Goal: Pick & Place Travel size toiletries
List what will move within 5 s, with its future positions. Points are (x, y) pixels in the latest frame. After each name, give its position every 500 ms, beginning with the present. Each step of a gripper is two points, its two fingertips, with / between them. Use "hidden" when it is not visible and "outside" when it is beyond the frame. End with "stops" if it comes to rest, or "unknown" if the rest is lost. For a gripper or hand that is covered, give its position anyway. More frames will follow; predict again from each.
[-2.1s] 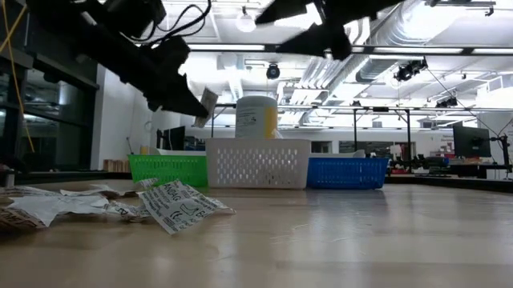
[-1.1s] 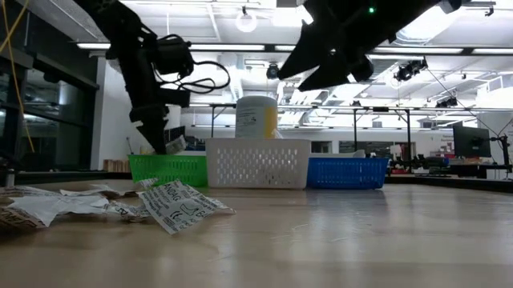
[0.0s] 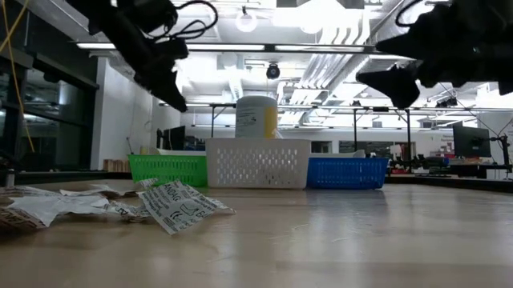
robot's left gripper: (183, 109)/(185, 109) (172, 106)/(175, 104) (160, 99)/(162, 95) (148, 104)/(149, 99) (134, 116)/(135, 110) (130, 137)/(138, 131) (104, 163)/(120, 157) (86, 188)/(104, 181) (95, 194)/(112, 184) (96, 193)/(111, 185) (103, 191)/(104, 190)
robot's right gripper: (373, 47)/(357, 75) (382, 68)/(369, 91) (396, 84)/(381, 103) (407, 96)/(391, 114) (409, 95)/(394, 119) stops

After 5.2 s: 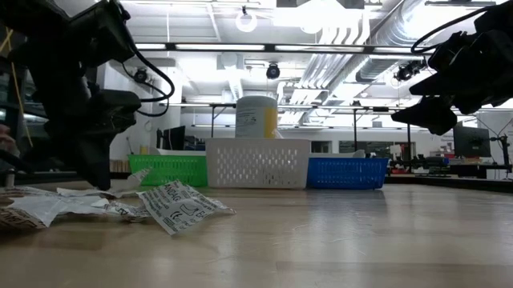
long printed wrapper strip: (126, 182) (152, 162) (173, 145) hidden hidden hidden hidden hidden hidden hidden hidden
small paper scrap: hidden hidden hidden hidden hidden hidden hidden hidden hidden (180, 155) (176, 132)
robot's left gripper: (105, 190)/(105, 190) (141, 144)/(141, 144) (156, 112)/(156, 112) (167, 141)/(167, 141) (165, 145)/(173, 144) (172, 149)/(163, 153) (193, 165)/(171, 172) (187, 186)/(164, 196) (174, 203)/(166, 206) (183, 149)/(183, 149) (181, 137)/(181, 137)

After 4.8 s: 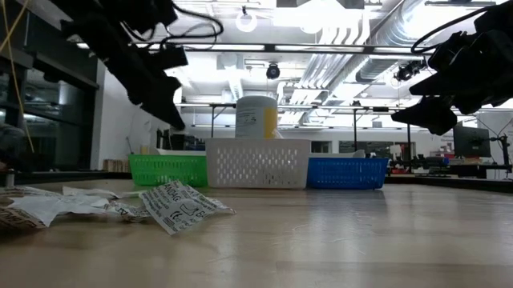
white wrapper scrap: (91, 194) (91, 194) (91, 194) (91, 194) (97, 194) (107, 196) (118, 195) (134, 179) (165, 150) hidden hidden
robot's left gripper: (183, 127)/(183, 127) (176, 148)/(180, 149) (161, 143)/(162, 148) (144, 158)/(110, 167) (141, 172)/(104, 179) (136, 192)/(98, 198) (128, 199)/(118, 200) (167, 143)/(167, 143) (175, 129)/(175, 129) (171, 140)/(181, 141) (153, 148)/(150, 149)

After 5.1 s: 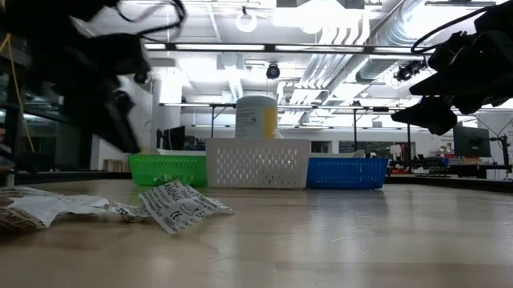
thin printed wrapper strip: (27, 193) (27, 193) (27, 193) (27, 193) (55, 169) (107, 124) (152, 116) (176, 145) (166, 153) hidden hidden
robot's left gripper: (141, 152)/(132, 151) (49, 171)/(25, 168) (17, 178)/outside (21, 201)/outside (8, 209)/outside (71, 148)/(71, 149) (160, 114)/(160, 115) (176, 148)/(177, 148) (178, 139)/(180, 149) (165, 147)/(148, 154) (125, 167)/(106, 169)

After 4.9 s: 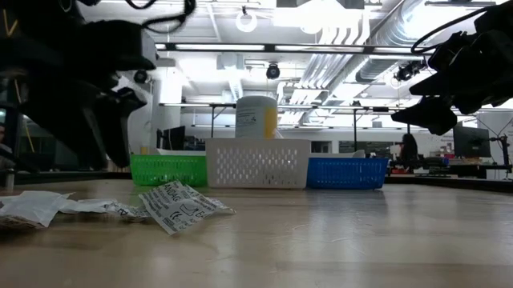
small white backing paper: (91, 205) (91, 205) (91, 205) (99, 202) (129, 192) (157, 168) (177, 143) hidden hidden hidden hidden
robot's left gripper: (126, 166)/(104, 169) (112, 181)/(99, 181) (108, 193)/(100, 196) (100, 216)/(91, 226) (123, 217)/(123, 217) (166, 148)/(166, 148) (173, 136)/(173, 136) (170, 139)/(179, 145) (126, 152)/(124, 155) (76, 161)/(85, 155) (18, 168)/(31, 167)

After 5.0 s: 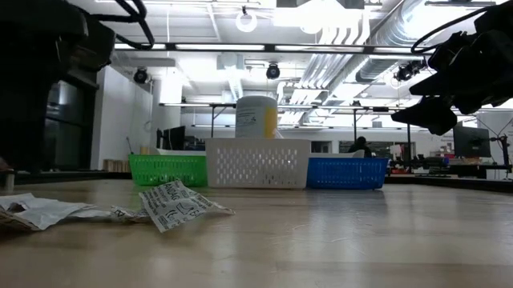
wide white backing paper: (37, 209) (36, 206) (41, 193) (83, 155) (143, 123) (167, 120) (166, 136) (164, 151) hidden hidden hidden
robot's left gripper: (18, 168)/(31, 167) (15, 204)/(31, 211) (18, 212)/(24, 215) (88, 139)/(88, 139) (155, 99)/(155, 99) (153, 117)/(153, 117) (162, 143)/(162, 143) (166, 144)/(171, 148) (135, 123)/(141, 129) (94, 140)/(74, 143) outside

